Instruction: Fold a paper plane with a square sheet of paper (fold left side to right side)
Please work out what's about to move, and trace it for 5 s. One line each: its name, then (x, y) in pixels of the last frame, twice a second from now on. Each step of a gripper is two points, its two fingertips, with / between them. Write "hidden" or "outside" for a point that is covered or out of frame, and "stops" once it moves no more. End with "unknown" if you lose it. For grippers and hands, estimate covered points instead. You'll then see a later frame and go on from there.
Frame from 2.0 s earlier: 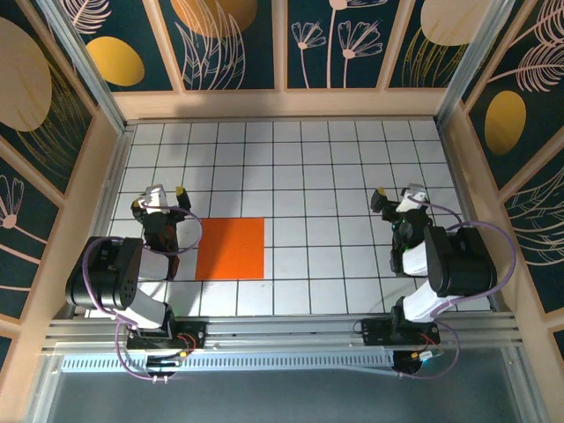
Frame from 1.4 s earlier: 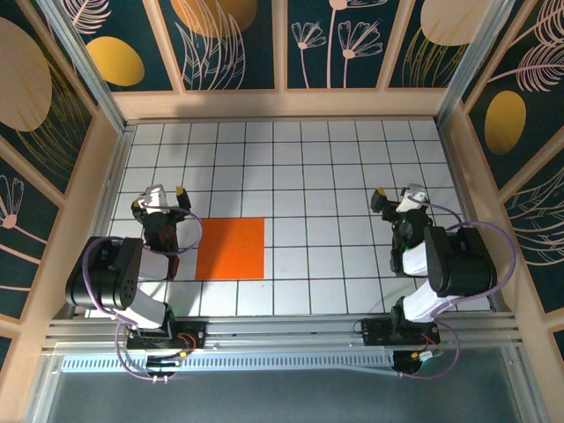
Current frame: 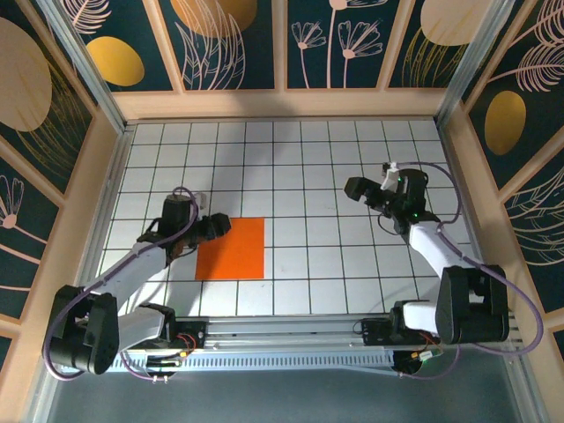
orange paper sheet: (231, 249) (233, 249) (262, 234) (281, 224) (281, 224) (281, 224) (282, 222) (283, 221) (284, 219) (285, 218) (284, 214)
robot's left gripper: (215, 227)/(228, 222) (228, 252)/(234, 249) (257, 238)/(262, 236) (276, 225)/(283, 221) (263, 228)/(267, 226) (262, 236)/(265, 234) (262, 236)/(265, 235) (263, 235)/(266, 234) (247, 230)/(257, 224) (222, 226)/(234, 216) (222, 222)/(234, 213)
robot's right gripper: (347, 184)/(367, 192) (337, 188)/(358, 196) (339, 189)/(360, 197) (327, 185)/(349, 190) (292, 195)/(318, 193) (286, 204)/(310, 199) (284, 208)/(308, 202) (284, 214)/(300, 209) (287, 216)/(294, 215) (287, 209)/(290, 209) (287, 205)/(290, 205)

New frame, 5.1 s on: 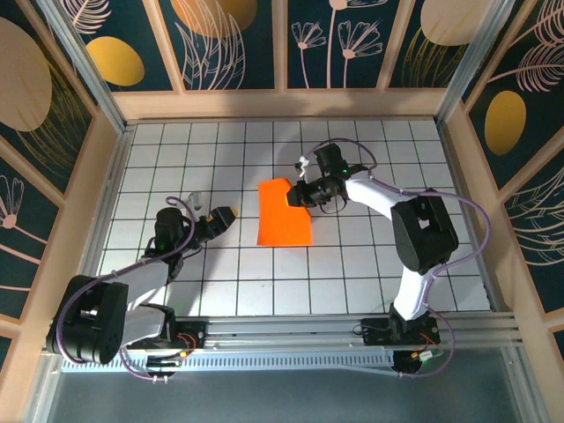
orange paper sheet: (284, 213) (287, 198) (281, 193) (282, 198) (281, 214) (276, 225) (278, 223) (285, 222) stops
robot's left gripper: (225, 219)/(236, 211) (238, 202)/(245, 199) (254, 192)/(259, 196) (260, 195)/(260, 195) (255, 222)/(255, 222) (251, 226)/(251, 226) (251, 224)/(260, 220) (272, 217)/(281, 213) (285, 220)/(287, 219) stops
robot's right gripper: (287, 203)/(289, 203) (286, 191)/(287, 191) (282, 184)/(283, 184) (293, 181)/(296, 181) (308, 194)/(321, 197) (303, 214)/(304, 214) (303, 219)/(303, 219) (302, 218)/(303, 219) (301, 211)/(308, 213) (290, 205)/(300, 209) (293, 215)/(293, 215)

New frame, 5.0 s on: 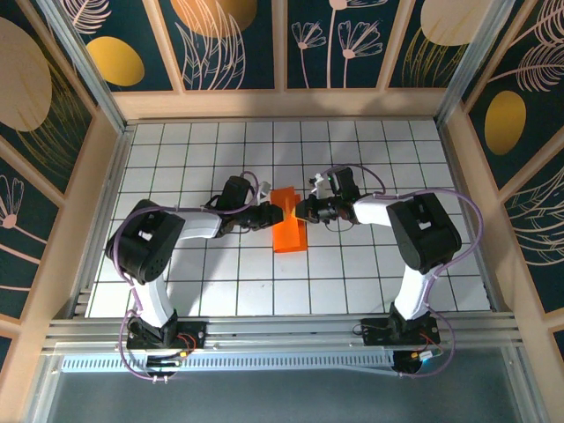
robot's left gripper: (282, 219)/(285, 218) (266, 218)/(277, 214) (274, 223)/(283, 220) stops
robot's right gripper: (293, 215)/(293, 215) (299, 217)/(299, 217) (300, 217)/(300, 217) (304, 210)/(313, 212) (314, 204)/(323, 207) (314, 206)/(323, 209) (314, 206)/(323, 209) (314, 206)/(323, 209) (312, 207)/(320, 210) (298, 222)/(298, 222) (298, 226)/(299, 226)

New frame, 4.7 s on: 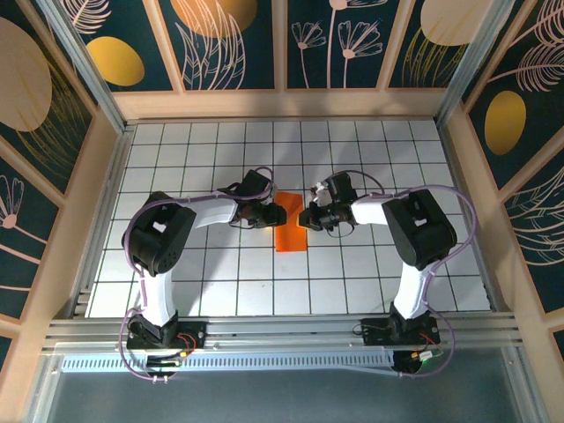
robot's left gripper: (275, 223)/(284, 222) (270, 219)/(284, 218) (286, 210)/(288, 210) (288, 224)/(288, 224) (279, 228)/(279, 228) (270, 223)/(270, 223) (286, 225)/(286, 225) (285, 228)/(285, 228) (285, 228)/(285, 228) (285, 229)/(285, 229) (280, 235)/(280, 235)
robot's right gripper: (297, 224)/(298, 224) (299, 226)/(299, 226) (299, 226)/(299, 226) (299, 226)/(299, 226) (299, 226)/(299, 226) (299, 226)/(299, 226) (299, 226)/(299, 226) (299, 226)/(299, 226) (296, 218)/(296, 218) (286, 215)/(286, 215) (287, 216)/(287, 216)

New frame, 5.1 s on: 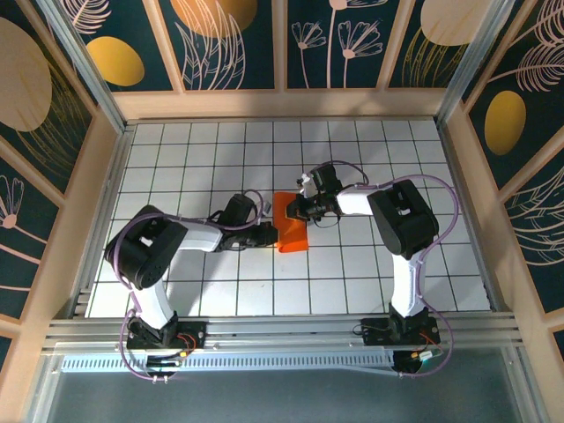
robot's left gripper: (278, 238)/(278, 238) (272, 241)/(272, 241) (286, 234)/(286, 234) (285, 240)/(285, 240) (282, 251)/(282, 251) (277, 258)/(277, 258) (284, 231)/(284, 231) (284, 235)/(284, 235) (284, 235)/(284, 235) (286, 226)/(286, 226) (283, 222)/(283, 222)
robot's right gripper: (287, 216)/(287, 216) (287, 216)/(287, 216) (287, 216)/(287, 216) (287, 216)/(287, 216) (287, 217)/(287, 217) (287, 216)/(287, 216) (287, 216)/(287, 216) (291, 215)/(291, 215) (298, 240)/(298, 240) stops

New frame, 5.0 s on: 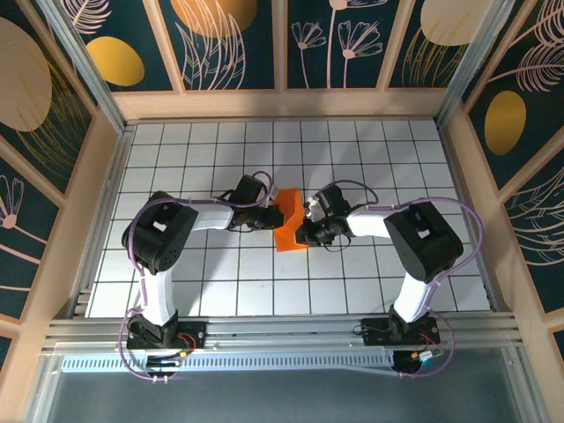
robot's left gripper: (282, 222)/(282, 222) (279, 219)/(279, 219) (277, 205)/(277, 205) (272, 188)/(272, 188) (265, 186)/(265, 186) (281, 193)/(281, 193) (279, 191)/(279, 191) (271, 177)/(271, 177) (268, 187)/(268, 187) (283, 212)/(283, 212) (282, 213)/(282, 213)
robot's right gripper: (297, 242)/(297, 242) (296, 240)/(296, 240) (295, 234)/(295, 234) stops

